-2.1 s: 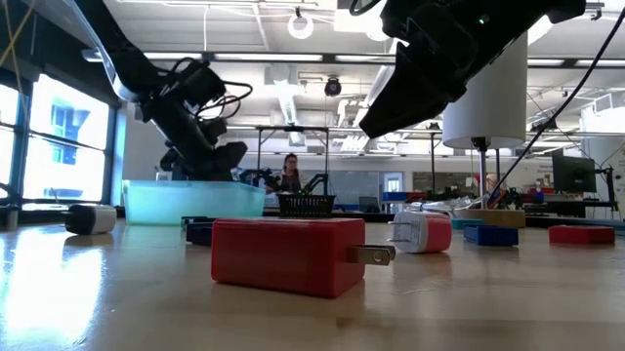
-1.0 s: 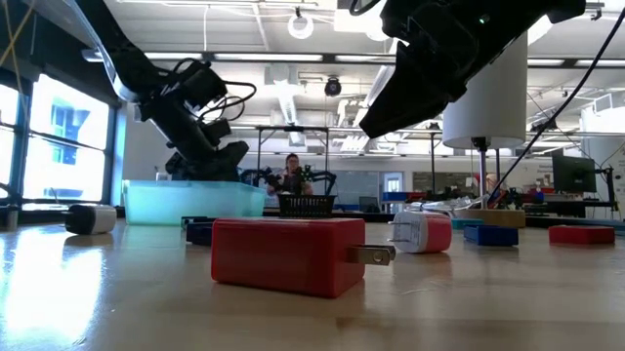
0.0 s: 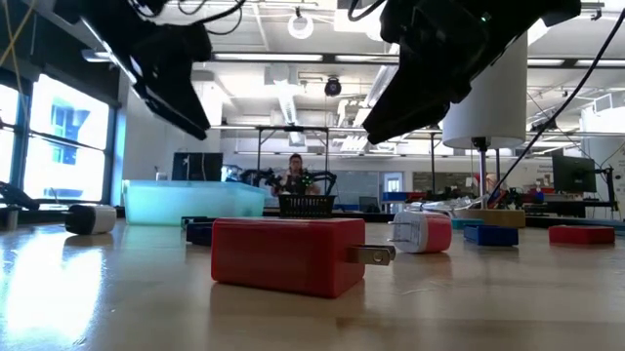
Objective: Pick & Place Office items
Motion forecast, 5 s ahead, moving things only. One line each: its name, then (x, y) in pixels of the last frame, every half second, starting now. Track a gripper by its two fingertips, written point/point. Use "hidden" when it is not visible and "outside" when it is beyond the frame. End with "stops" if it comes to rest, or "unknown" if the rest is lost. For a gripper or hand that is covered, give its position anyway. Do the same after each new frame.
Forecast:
dark blue rectangular box: (215, 234) (215, 234) (215, 234) (215, 234) (216, 232) (226, 226) (247, 217) (253, 217) (253, 217) (279, 136) (296, 81)
robot's left gripper: (205, 137)/(208, 128) (180, 165)/(167, 163) (200, 206)/(165, 221) (213, 202)/(175, 213) (226, 199)/(182, 211) (232, 232)/(183, 239) (234, 231)/(191, 236) (245, 225)/(223, 226) (243, 244)/(231, 245) (256, 200)/(253, 200) (300, 83)/(298, 79)
robot's right gripper: (365, 130)/(370, 143) (364, 130)/(370, 143) (362, 127)/(367, 140) (360, 125)/(366, 139) (360, 125)/(366, 139) (361, 125)/(366, 139) (360, 125)/(366, 139) (360, 125)/(366, 139) (361, 126)/(366, 139) (354, 116)/(358, 129) (314, 40)/(316, 60)

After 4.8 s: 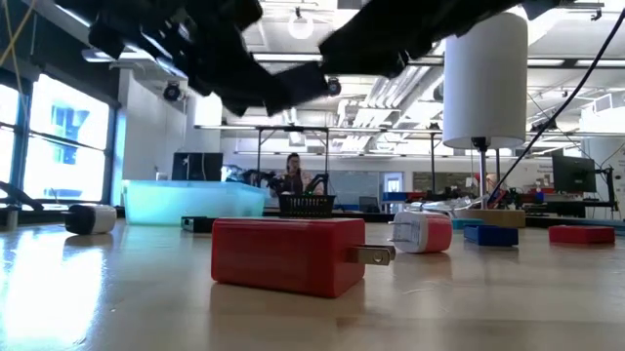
dark blue rectangular box: (295, 87) (297, 73) (300, 59) (321, 102) (333, 141) (320, 164) (311, 179) hidden hidden hidden hidden
robot's left gripper: (293, 101)/(291, 98) (303, 78)/(302, 74) (305, 75)/(303, 71) (309, 78)/(302, 59) (297, 101)/(290, 83) (297, 101)/(290, 82) (286, 115)/(277, 100) (286, 116)/(278, 99) (283, 120)/(275, 104) stops
robot's right gripper: (319, 50)/(320, 70) (313, 43)/(313, 60) (311, 54)/(311, 58) (336, 114)/(337, 114) (331, 134)/(333, 134) (313, 157)/(315, 157) (308, 184)/(310, 184) (303, 182)/(311, 183) (355, 124)/(361, 133) (432, 112)/(430, 119) (432, 164)/(412, 159)

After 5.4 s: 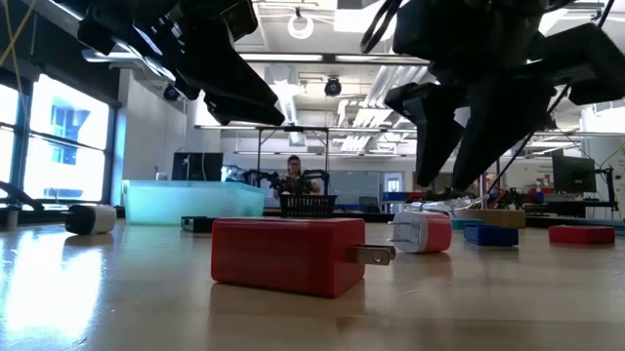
pink and white charger: (421, 232) (428, 232) (436, 232) (436, 232) (436, 232) (418, 215) (369, 128) (312, 1) hidden hidden (343, 34)
robot's left gripper: (282, 122)/(275, 104) (282, 122)/(276, 103) (281, 124)/(275, 105) (281, 124)/(274, 105) (280, 125)/(274, 106) (280, 125)/(273, 105) (285, 134)/(280, 119) (321, 75)/(316, 47) outside outside outside
robot's right gripper: (451, 188)/(423, 186) (436, 226)/(408, 216) (438, 261)/(410, 249) (435, 261)/(408, 249) (434, 262)/(408, 250) (408, 249)/(393, 238) (346, 134)/(346, 127) outside outside outside (319, 17)/(320, 43)

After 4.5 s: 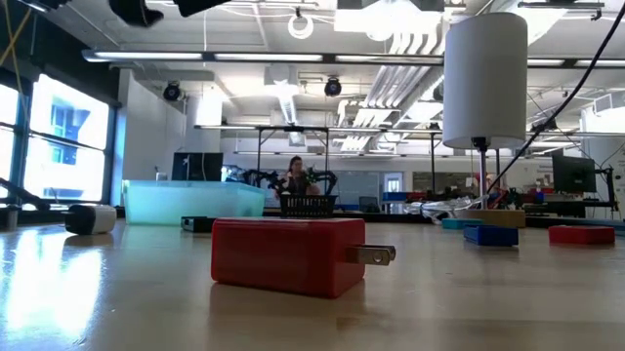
pink and white charger: hidden (343, 34) (333, 42) (319, 42) (316, 40) (323, 52) (320, 58) (314, 68) (280, 69) (249, 77) (231, 108)
robot's left gripper: outside outside outside/(301, 19) (326, 18)/(312, 35) (335, 25)/(314, 37) (348, 40)/(336, 48) (345, 48)/(334, 51) (338, 55)/(326, 55) (308, 59)/(304, 58) (265, 72)/(263, 72) (245, 117)/(247, 115)
robot's right gripper: outside (319, 17)/(320, 43) (310, 24)/(311, 52) (296, 23)/(296, 54) (293, 21)/(292, 52) (297, 31)/(297, 61) (298, 26)/(299, 78) (341, 67)/(345, 110) (420, 99)/(433, 110) (387, 86)/(410, 94) (349, 147)/(378, 153)

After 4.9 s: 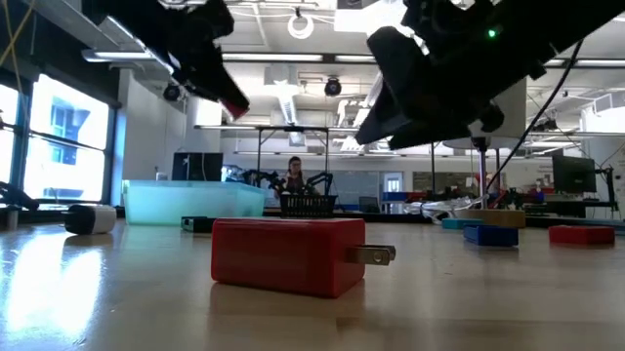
pink and white charger: (233, 103) (223, 125) (209, 151) (198, 182) hidden hidden hidden hidden hidden hidden hidden
robot's left gripper: (246, 109)/(248, 106) (241, 128)/(245, 123) (210, 159)/(216, 156) (203, 197)/(211, 195) (202, 208)/(210, 207) (204, 207)/(210, 206) (202, 207)/(213, 206) (216, 186)/(225, 185) (228, 142)/(236, 139) (228, 121)/(231, 119) (224, 108)/(219, 103)
robot's right gripper: (359, 139)/(388, 146) (328, 166)/(358, 171) (327, 166)/(356, 172) (327, 167)/(356, 172) (326, 169)/(356, 175) stops

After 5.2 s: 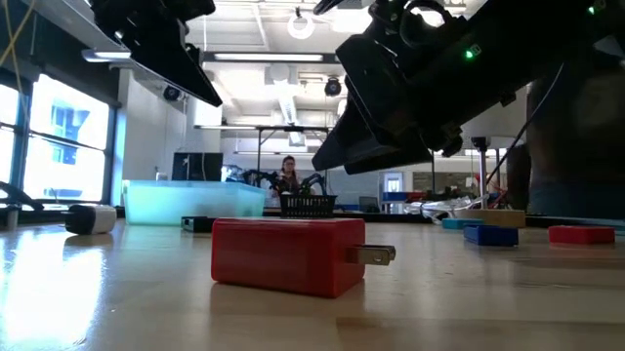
robot's left gripper: (221, 103)/(213, 97) (206, 94)/(189, 80) (203, 93)/(186, 78) (203, 93)/(186, 78) (202, 94)/(185, 77) (196, 102)/(175, 83) (208, 133)/(187, 120) (221, 136)/(199, 126) (222, 135)/(200, 125) (232, 132)/(214, 122) (233, 131)/(215, 121)
robot's right gripper: (318, 166)/(347, 171) (289, 135)/(314, 140) (277, 132)/(302, 138) (278, 133)/(301, 138) (313, 72)/(329, 81) (473, 70)/(481, 107) (521, 164)/(544, 168) (587, 170)/(554, 162) outside/(586, 189) (619, 228)/(569, 213) (604, 237)/(560, 221)

